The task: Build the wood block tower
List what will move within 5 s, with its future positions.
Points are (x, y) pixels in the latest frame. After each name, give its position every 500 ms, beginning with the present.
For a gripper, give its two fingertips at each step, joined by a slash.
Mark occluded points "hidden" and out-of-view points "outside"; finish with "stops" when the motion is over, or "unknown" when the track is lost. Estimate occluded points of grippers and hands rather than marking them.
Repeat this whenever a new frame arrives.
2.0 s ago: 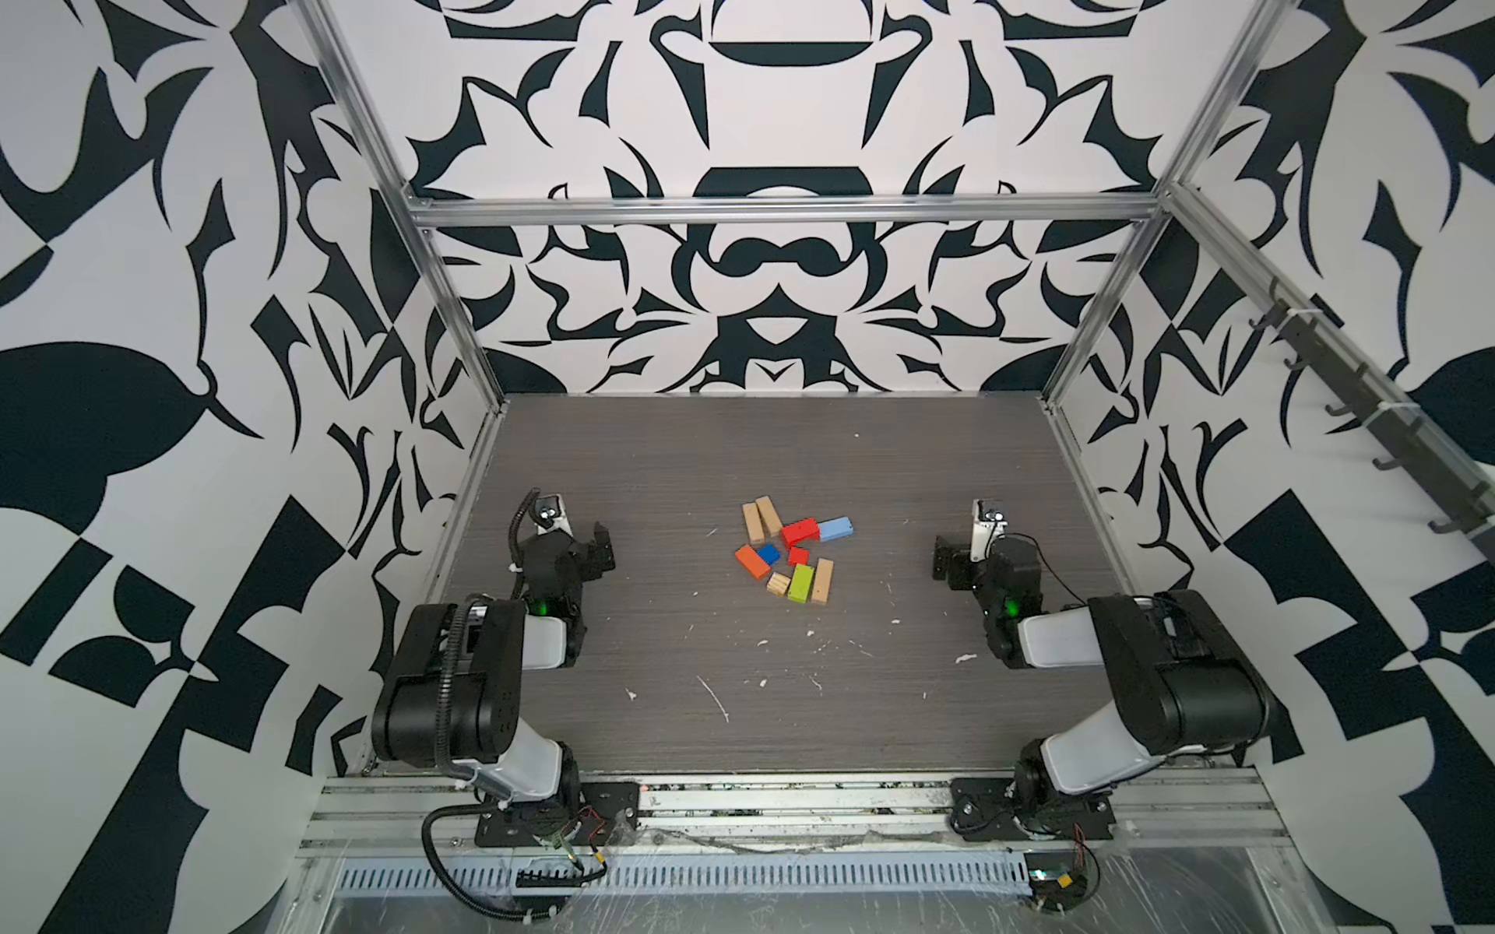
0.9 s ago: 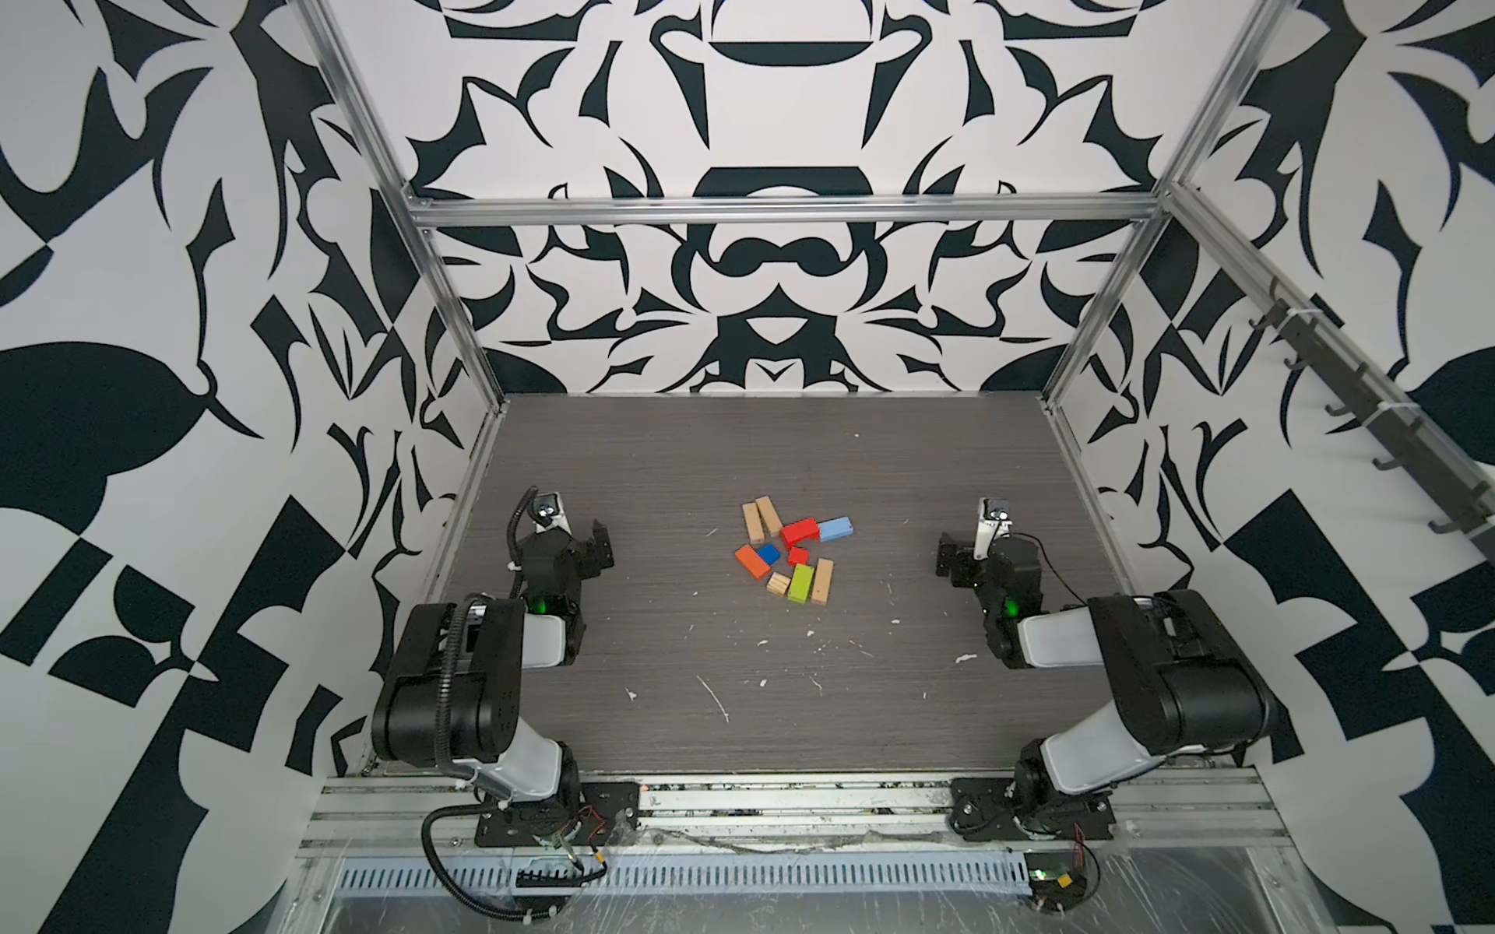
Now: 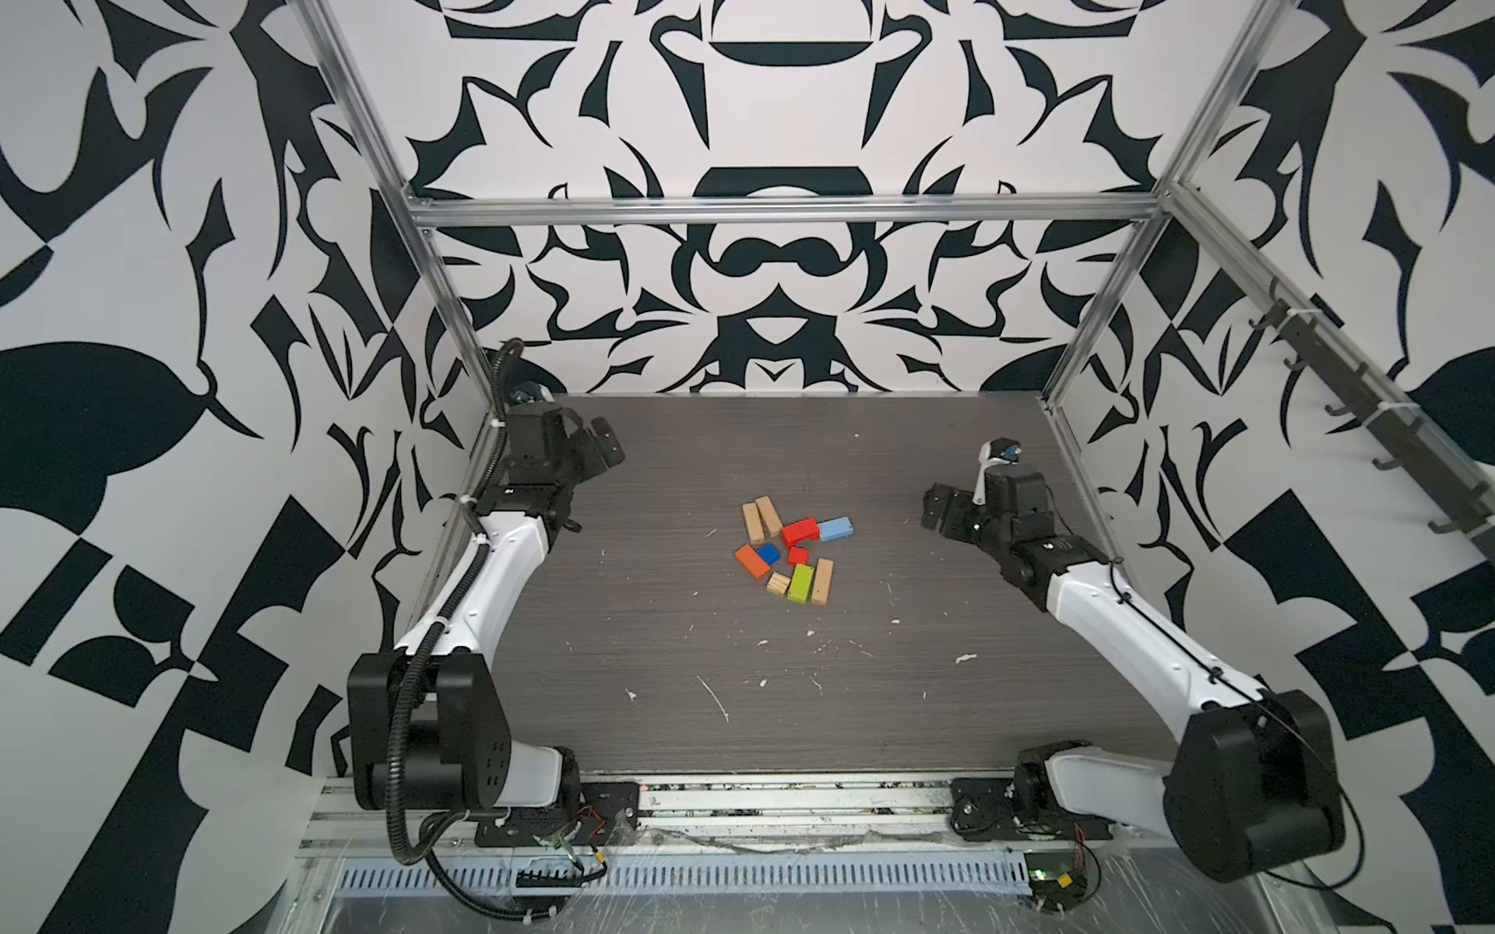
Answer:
robot's left gripper: (557, 455)/(612, 430) (632, 526)/(684, 504) (650, 554)/(697, 535) (656, 550)/(701, 533) (655, 558)/(699, 539) (656, 565)/(700, 544) (662, 565)/(705, 543) stops
robot's right gripper: (925, 496)/(980, 511) (853, 550)/(907, 551) (819, 595)/(871, 586) (808, 607)/(860, 596) (817, 599)/(870, 592) (867, 579)/(922, 584) (837, 553)/(892, 559) (811, 567)/(863, 567) (817, 566)/(866, 567) (822, 570)/(863, 570) (847, 578)/(888, 578)

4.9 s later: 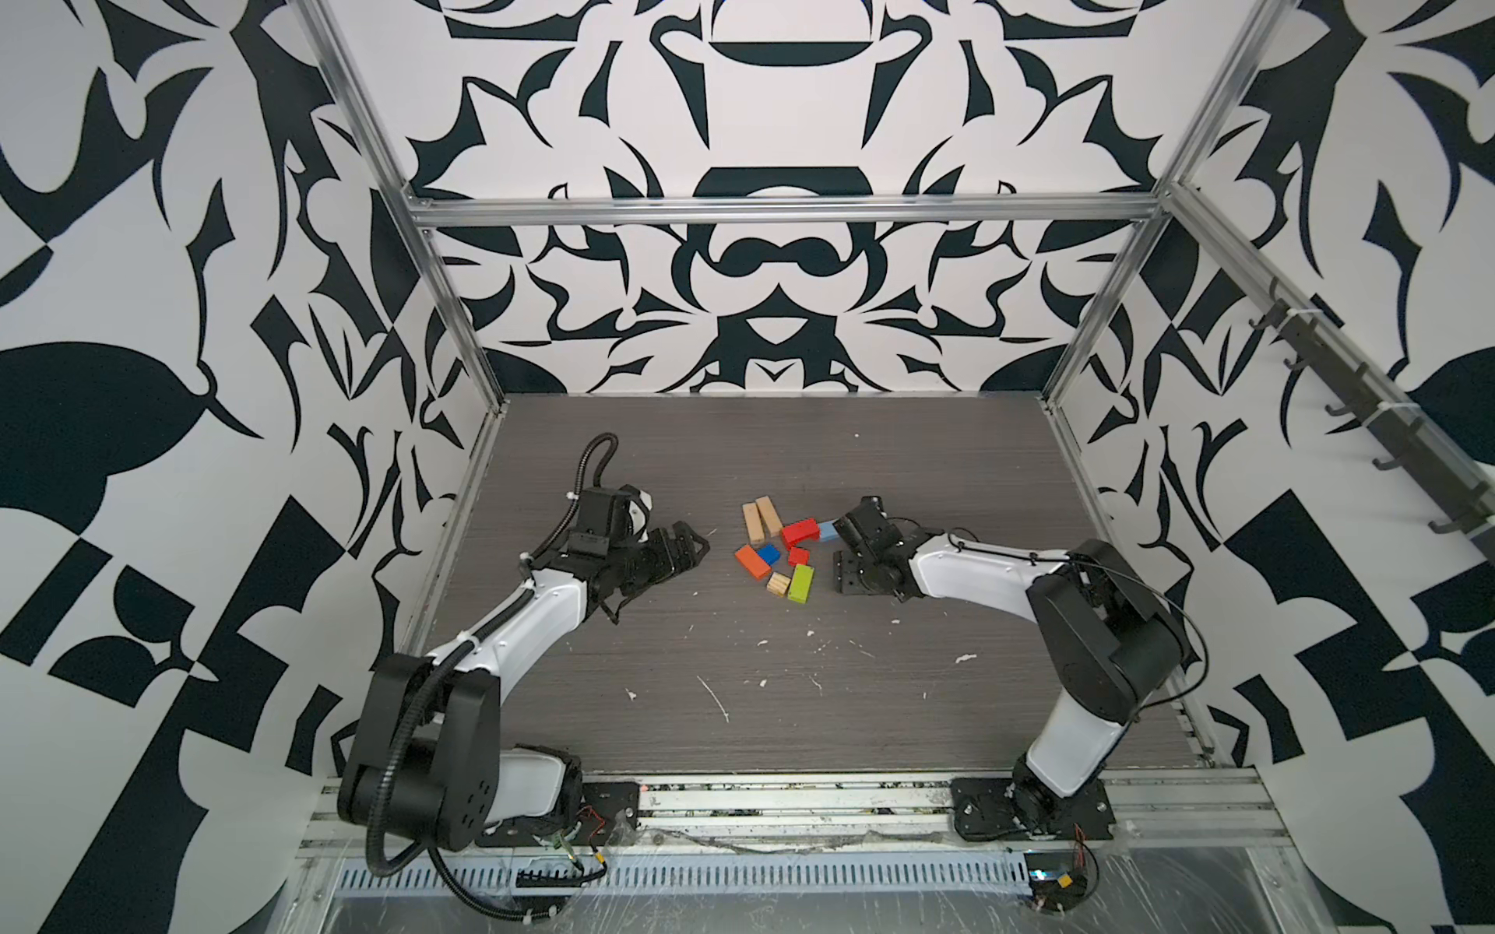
robot's left gripper: (667, 569)/(708, 546) (679, 552)/(724, 532) (684, 516)/(725, 501) (723, 505)/(755, 496) (738, 533)/(769, 527) (736, 533)/(764, 528) (740, 529)/(762, 525) (733, 524)/(755, 522) (731, 519)/(745, 519) (737, 515)/(751, 517) (802, 571)/(815, 579)
robot's right gripper: (842, 575)/(884, 576) (845, 579)/(889, 578) (843, 570)/(898, 569) (855, 567)/(913, 568) (859, 573)/(917, 575) (856, 578)/(914, 580) (854, 580)/(912, 582) (854, 580)/(912, 582) (854, 580)/(912, 582) (855, 582)/(912, 583) (889, 564)/(945, 577)

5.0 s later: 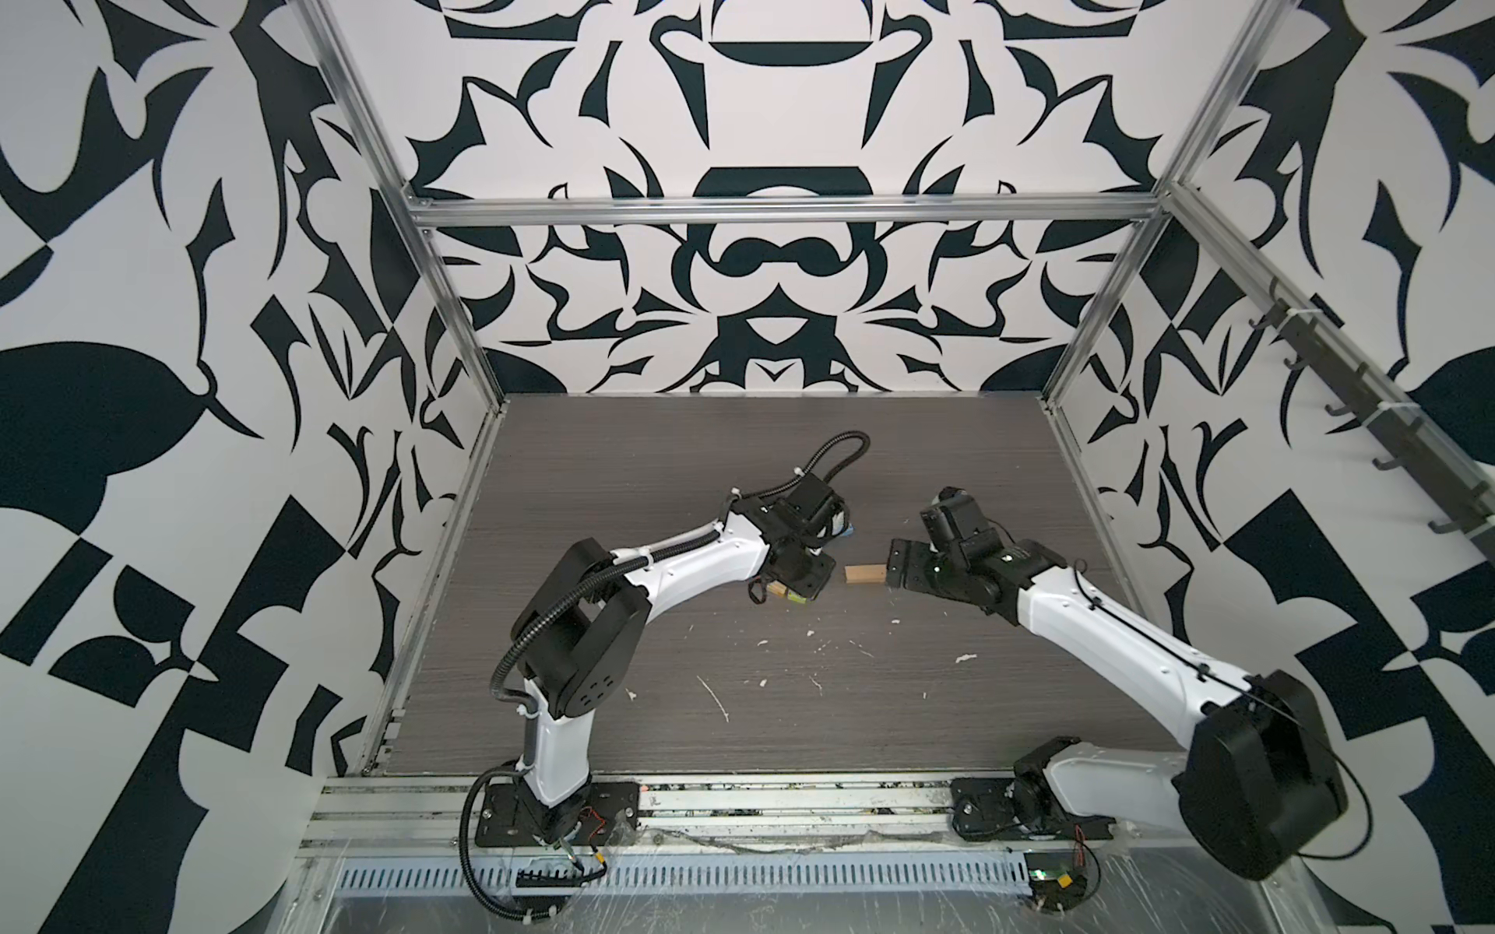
robot's left gripper: (802, 571)/(815, 579) (845, 625)/(859, 635) (840, 625)/(866, 642) (812, 605)/(850, 620) (755, 581)/(797, 581) (725, 575)/(767, 566) stops
robot's right gripper: (889, 564)/(945, 577) (919, 583)/(976, 604) (919, 592)/(977, 612) (894, 602)/(950, 614) (836, 634)/(888, 621) (820, 640)/(868, 615) (820, 649)/(864, 617) (824, 644)/(861, 618) (834, 621)/(874, 606) (841, 610)/(885, 603) (835, 618)/(890, 609)

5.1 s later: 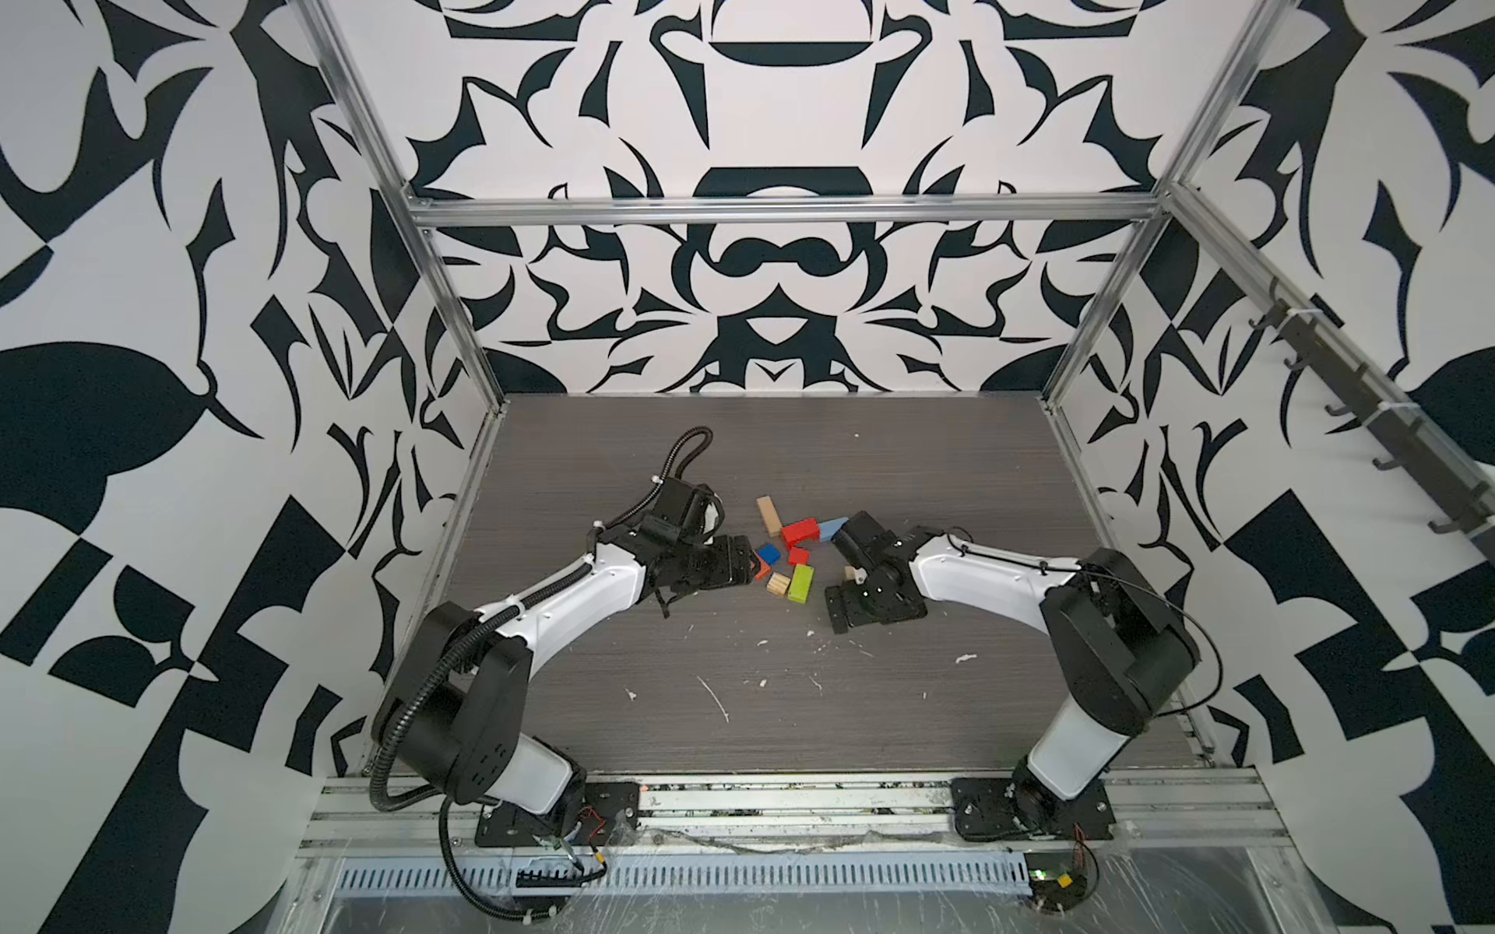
robot's left gripper: (716, 575)/(759, 566) (716, 575)/(759, 566) (716, 575)/(759, 567) (716, 576)/(759, 567) (716, 576)/(759, 567) (715, 578)/(758, 570) (714, 579)/(758, 570) (714, 579)/(758, 570) (728, 534)/(770, 525) (739, 514)/(776, 504) (747, 510)/(781, 501)
robot's right gripper: (836, 622)/(891, 612) (846, 618)/(888, 612) (858, 607)/(900, 605) (850, 595)/(891, 595) (848, 592)/(890, 593) (847, 590)/(889, 590) (844, 589)/(891, 589) (840, 588)/(894, 588) (846, 565)/(903, 564) (856, 576)/(913, 577) (857, 583)/(915, 584)

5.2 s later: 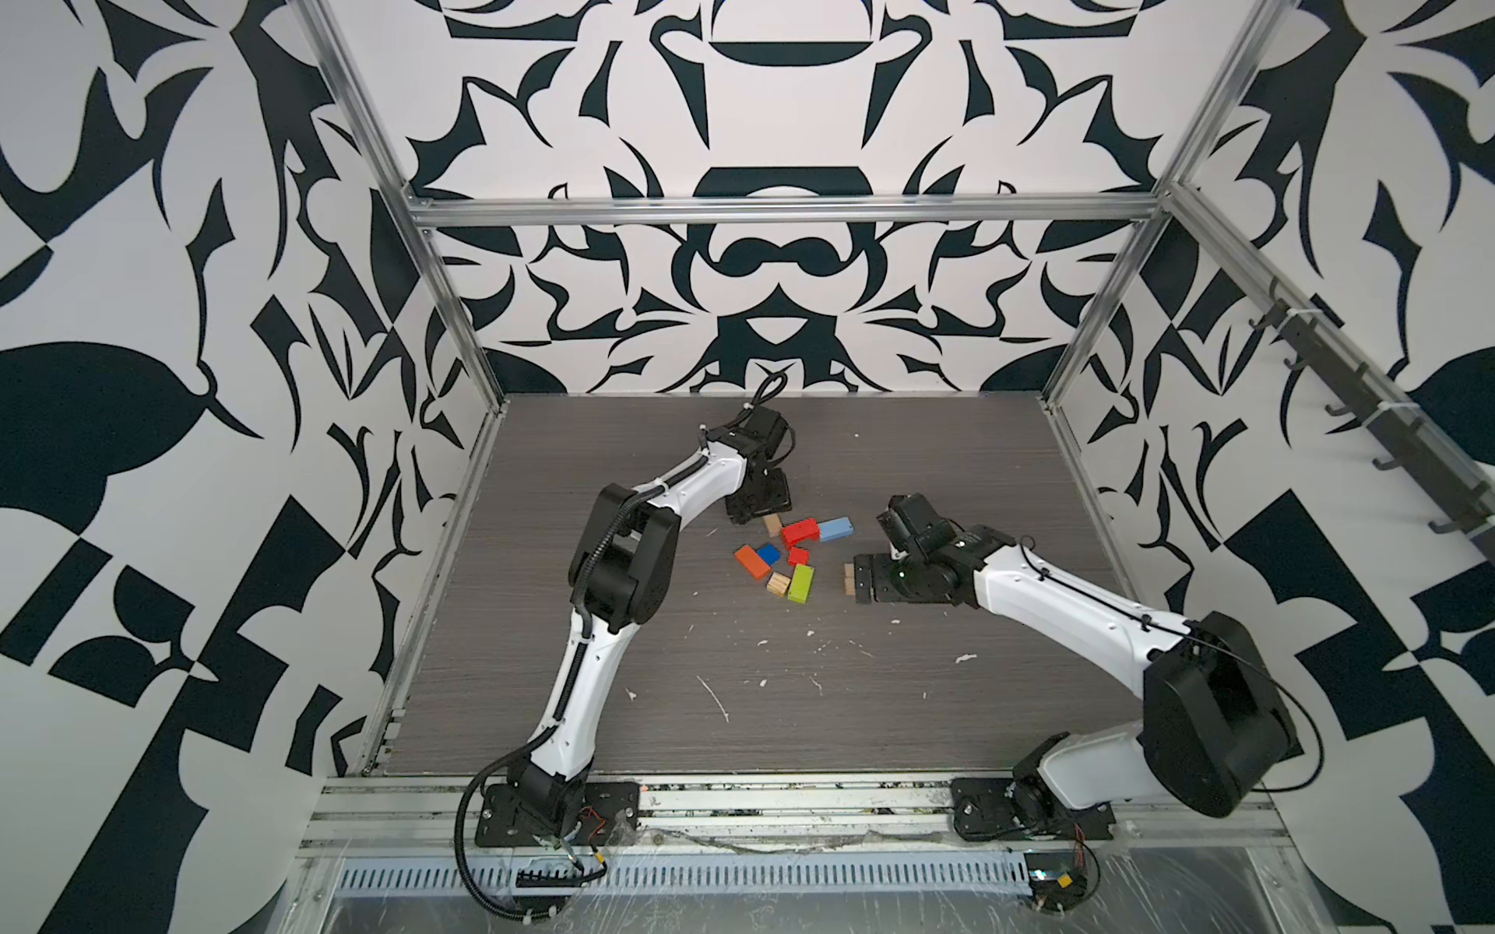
long plain wood block: (769, 514) (763, 517) (750, 524) (747, 517) (750, 502) hidden hidden hidden hidden (825, 649) hidden
robot's left gripper: (751, 515)/(783, 507) (749, 516)/(771, 513) (741, 524)/(756, 523) (737, 514)/(752, 516) (771, 531)/(786, 537) (812, 616)/(825, 627) (822, 640)/(834, 652) (815, 636)/(838, 658) (788, 607)/(821, 629) (715, 577)/(762, 579) (699, 565)/(754, 559)
robot's right gripper: (856, 585)/(914, 586) (856, 588)/(913, 589) (853, 587)/(910, 588) (854, 586)/(912, 587) (864, 579)/(923, 585) (902, 592)/(961, 607) (912, 604)/(972, 619) (911, 617)/(972, 631) (877, 630)/(936, 631) (827, 647)/(883, 634) (802, 653)/(857, 635)

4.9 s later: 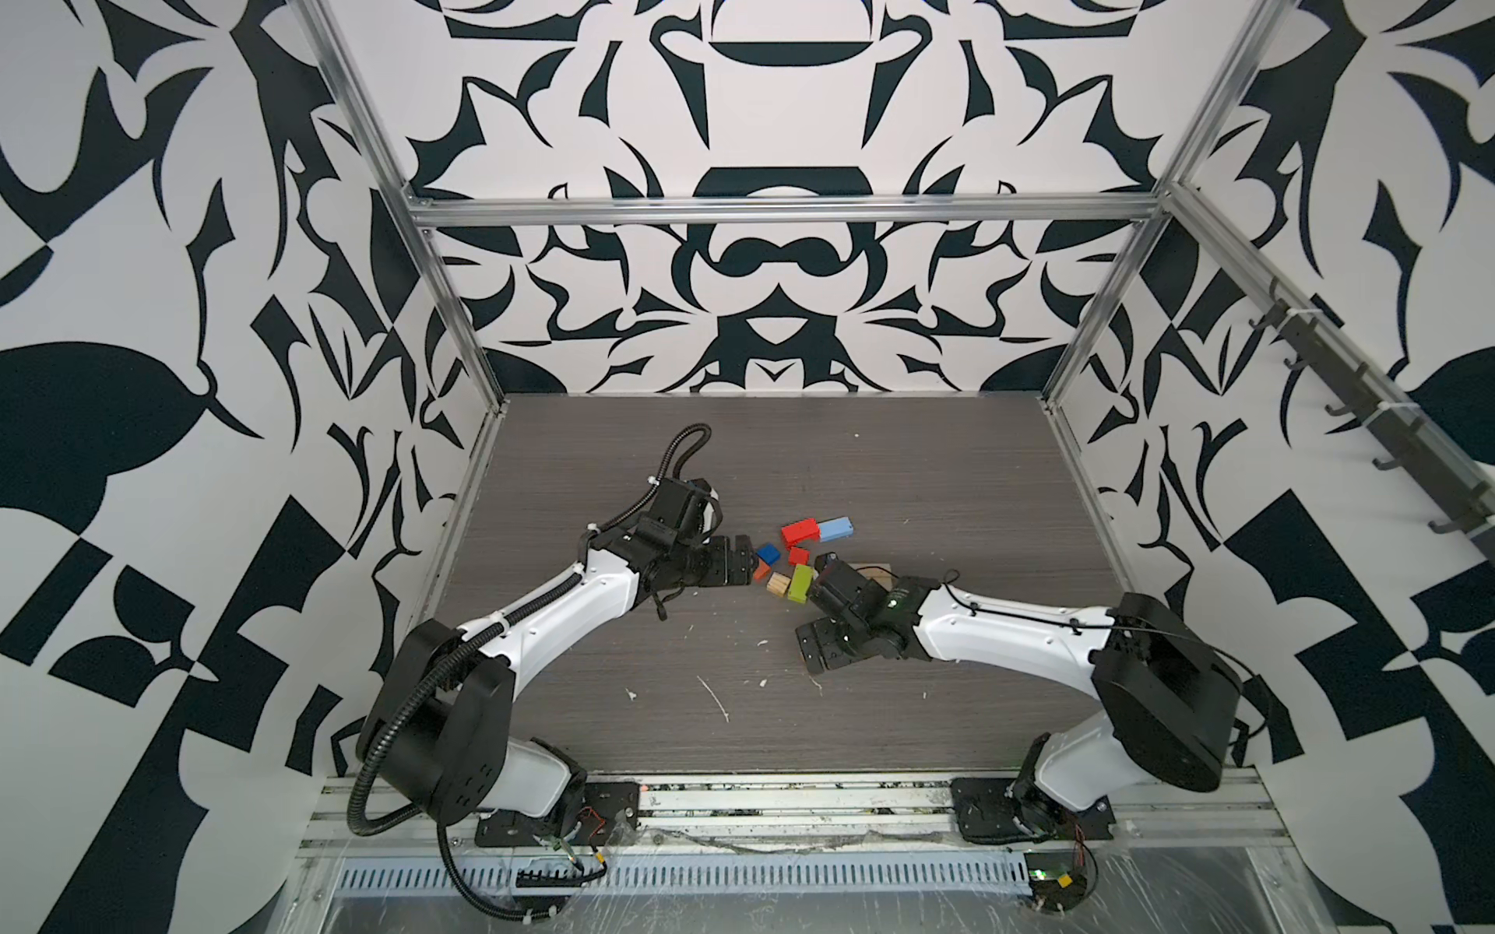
robot's right gripper: (805, 652)/(859, 635) (794, 662)/(847, 640) (799, 658)/(844, 639) (819, 648)/(862, 636) (827, 646)/(874, 637) (824, 647)/(878, 639) (827, 646)/(872, 643) (851, 625)/(896, 628) (849, 609)/(893, 612) stops

